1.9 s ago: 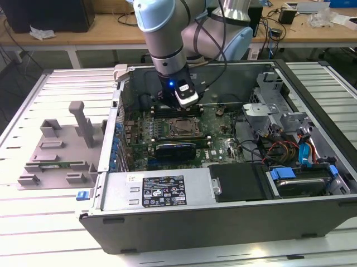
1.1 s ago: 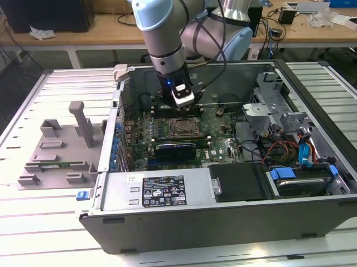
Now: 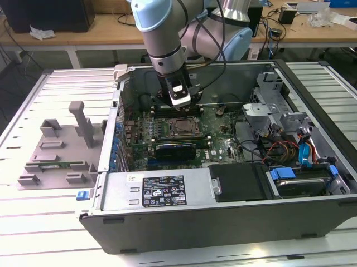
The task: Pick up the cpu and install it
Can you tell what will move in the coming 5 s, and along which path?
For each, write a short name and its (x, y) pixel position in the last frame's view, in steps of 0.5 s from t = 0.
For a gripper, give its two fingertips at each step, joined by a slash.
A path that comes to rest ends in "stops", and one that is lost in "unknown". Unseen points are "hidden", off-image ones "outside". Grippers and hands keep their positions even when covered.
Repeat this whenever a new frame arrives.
gripper: (186, 116)/(186, 116) (186, 116)/(186, 116) (186, 116)/(186, 116) (186, 117)/(186, 117) (187, 116)/(187, 116) (187, 116)/(187, 116) (187, 110)/(187, 110) (187, 108)/(187, 108) (188, 111)/(187, 111) (186, 116)/(186, 116) (185, 118)/(185, 118)

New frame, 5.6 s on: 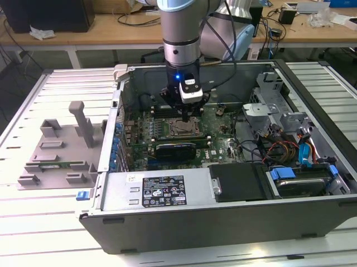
gripper: (186, 120)/(186, 120) (186, 123)/(186, 123) (186, 123)/(186, 123) (186, 123)/(186, 123) (186, 123)/(186, 123) (187, 122)/(186, 122) (187, 119)/(187, 119) (187, 121)/(187, 121) (187, 124)/(187, 124) (188, 127)/(188, 127) (188, 128)/(188, 128)

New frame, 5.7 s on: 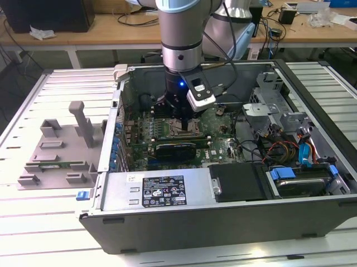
gripper: (185, 129)/(185, 129) (182, 130)/(182, 130) (180, 131)/(180, 131) (177, 133)/(177, 133) (176, 134)/(176, 134) (176, 136)/(175, 136) (174, 137)/(174, 137) (173, 137)/(173, 137) (172, 137)/(172, 137) (171, 137)/(171, 137) (170, 135)/(170, 135)

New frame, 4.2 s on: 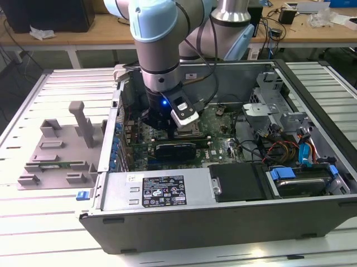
gripper: (172, 136)/(171, 136) (171, 137)/(171, 137) (170, 136)/(170, 136) (170, 136)/(170, 136) (170, 136)/(170, 136) (170, 136)/(170, 136) (170, 135)/(170, 135) (167, 135)/(166, 135) (167, 135)/(167, 135) (167, 135)/(167, 135) (167, 130)/(167, 130)

